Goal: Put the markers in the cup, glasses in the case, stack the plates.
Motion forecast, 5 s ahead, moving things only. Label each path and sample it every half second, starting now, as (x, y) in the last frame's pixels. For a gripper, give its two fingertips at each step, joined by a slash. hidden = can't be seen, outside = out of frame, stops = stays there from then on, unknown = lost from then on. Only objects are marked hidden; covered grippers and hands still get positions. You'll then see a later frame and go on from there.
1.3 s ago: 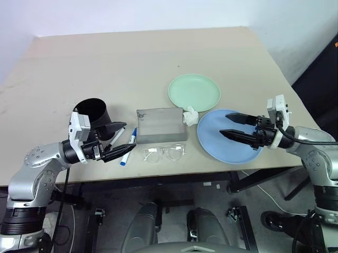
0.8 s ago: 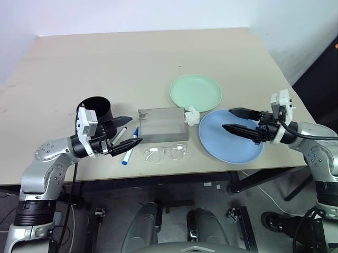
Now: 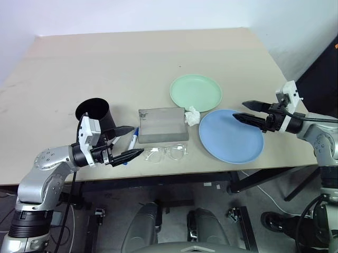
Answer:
blue plate: (231, 137) (231, 137) (231, 137) (230, 136) (230, 129) (216, 102) (200, 82) (194, 84) (192, 90) stops
left gripper: (135, 128)/(144, 150) (133, 130)/(142, 153) (131, 132)/(141, 157) (129, 133)/(139, 158) (130, 132)/(140, 157) (130, 132)/(140, 157) (128, 132)/(139, 157) (126, 131)/(138, 155) (125, 129)/(138, 153) (123, 126)/(136, 150) (122, 123)/(135, 147)
right gripper: (242, 103)/(232, 114) (243, 110)/(235, 119) (245, 116)/(238, 123) (246, 121)/(242, 124) (246, 112)/(244, 112) (237, 90)/(234, 89) (224, 76)/(222, 74) (216, 81)/(214, 79) (210, 87)/(207, 83) (213, 80)/(205, 81) (210, 96)/(202, 101)

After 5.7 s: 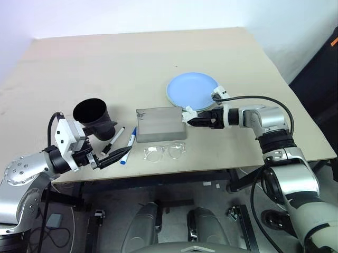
crumpled white tissue: (191, 116) (191, 106) (199, 81) (196, 86) stops
clear-framed glasses: (164, 153) (164, 153) (164, 153) (164, 153) (164, 153) (164, 153) (164, 153) (165, 154) (164, 156) (155, 120) (159, 124)
left gripper: (118, 123)/(132, 147) (117, 120)/(132, 143) (117, 119)/(132, 142) (117, 120)/(132, 143) (114, 123)/(129, 146) (112, 121)/(127, 144) (116, 119)/(132, 142) (118, 119)/(134, 142) (117, 123)/(132, 146) (115, 124)/(130, 147) (111, 125)/(127, 149)
right gripper: (194, 114)/(187, 122) (194, 109)/(190, 112) (200, 87)/(197, 88) (201, 83)/(191, 89) (179, 92)/(175, 106) (158, 134)/(161, 151) (160, 143)/(162, 161) (161, 149)/(163, 158) (162, 152)/(163, 155) (153, 116)/(153, 120) (158, 121)/(158, 124)

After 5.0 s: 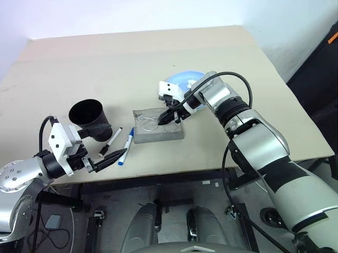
clear-framed glasses: (159, 124) (157, 130) (159, 125) (160, 126) (159, 131) (159, 134) stops
left gripper: (111, 125)/(127, 149) (110, 128)/(126, 151) (112, 126)/(128, 149) (110, 126)/(126, 149) (110, 127)/(126, 150) (113, 126)/(128, 148) (113, 126)/(129, 149) (111, 123)/(127, 146) (107, 124)/(124, 145) stops
right gripper: (158, 121)/(158, 124) (155, 130)/(156, 133) (157, 123)/(158, 140) (157, 122)/(157, 138) (158, 127)/(159, 143) (160, 130)/(161, 146) (157, 135)/(160, 150) (153, 104)/(152, 114) (159, 95)/(158, 98) (159, 106)/(159, 108) (162, 105)/(162, 108)

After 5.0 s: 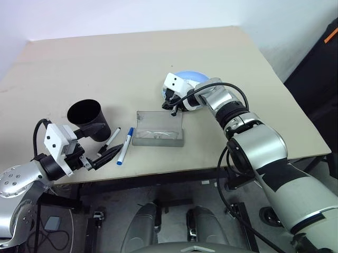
gray glasses case: (160, 130) (160, 130) (158, 133) (159, 138) stops
white marker with black cap: (112, 142) (112, 142) (112, 142) (112, 142) (112, 142) (112, 142) (112, 142) (112, 142) (112, 142) (113, 142) (116, 133)
left gripper: (106, 124)/(124, 144) (107, 125)/(124, 145) (106, 126)/(123, 147) (105, 130)/(120, 149) (92, 131)/(111, 149) (79, 140)/(105, 148) (92, 140)/(113, 148) (96, 142)/(115, 151) (98, 147)/(114, 156) (106, 154)/(109, 157) (106, 146)/(109, 149)
right gripper: (162, 105)/(162, 108) (166, 109)/(166, 111) (164, 114)/(164, 116) (162, 136)/(162, 139) (157, 134)/(157, 137) (163, 126)/(164, 129) (167, 118)/(167, 120) (171, 116)/(171, 118) stops

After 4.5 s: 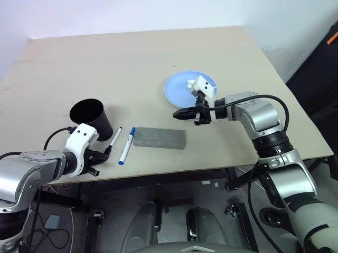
white marker with black cap: (113, 142) (116, 133) (118, 124) (103, 94) (82, 68) (71, 57) (72, 65) (91, 120) hidden (88, 122) hidden
left gripper: (106, 154)/(109, 157) (106, 146)/(109, 149) (106, 139)/(109, 141) (98, 115)/(102, 116) (84, 93)/(89, 94) (77, 84)/(82, 85) (77, 90)/(82, 91) (71, 92)/(92, 98) (76, 98)/(97, 107) (90, 123)/(109, 134) (103, 134)/(122, 142)
right gripper: (173, 114)/(173, 116) (173, 115)/(173, 117) (172, 115)/(172, 118) (176, 112)/(176, 114) (180, 108)/(180, 110) (184, 101)/(184, 103) (185, 94)/(185, 96) (184, 95)/(184, 97) (183, 94)/(183, 96) (184, 93)/(184, 95) (188, 92)/(188, 94)

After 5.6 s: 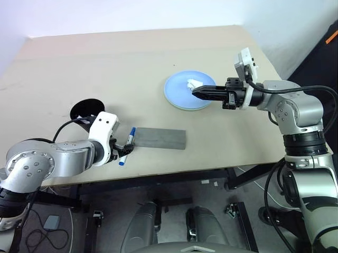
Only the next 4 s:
white marker with blue cap: (128, 146) (124, 145) (123, 139) (124, 133) (119, 125) (110, 104) (100, 55) (90, 67) (80, 79)
left gripper: (117, 140)/(134, 147) (123, 144)/(129, 145) (122, 138)/(127, 140) (121, 132)/(126, 134) (118, 124)/(121, 127) (109, 104)/(113, 107) (96, 58)/(103, 62) (86, 69)/(94, 73) (76, 81)/(84, 84)
right gripper: (192, 91)/(192, 93) (194, 93)/(194, 95) (194, 93)/(194, 95) (194, 93)/(194, 95) (194, 90)/(194, 92) (194, 86)/(194, 88) (195, 83)/(195, 86) (196, 82)/(196, 85) (196, 81)/(196, 84)

